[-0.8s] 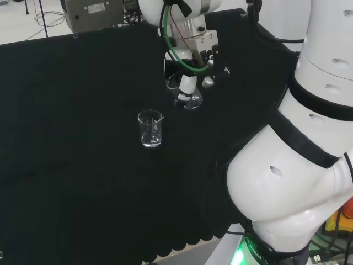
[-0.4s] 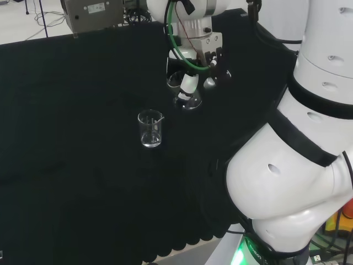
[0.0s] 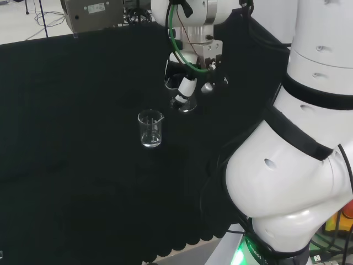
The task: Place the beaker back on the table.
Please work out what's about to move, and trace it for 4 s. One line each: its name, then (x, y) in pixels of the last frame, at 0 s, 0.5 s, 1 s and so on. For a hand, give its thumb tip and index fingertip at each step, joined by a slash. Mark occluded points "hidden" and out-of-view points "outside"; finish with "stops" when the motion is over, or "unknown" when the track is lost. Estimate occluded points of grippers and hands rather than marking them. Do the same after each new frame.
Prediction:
clear glass beaker: (181, 93) (174, 94) (166, 95) (162, 97) (161, 98) stops
five-fingered robot hand: (174, 105)/(170, 82) (167, 105)/(165, 82) (161, 106)/(159, 83) (157, 107)/(157, 85) (156, 108)/(155, 87) (156, 108)/(154, 87) (155, 104)/(151, 85) (156, 97)/(150, 81) (159, 92)/(151, 79)

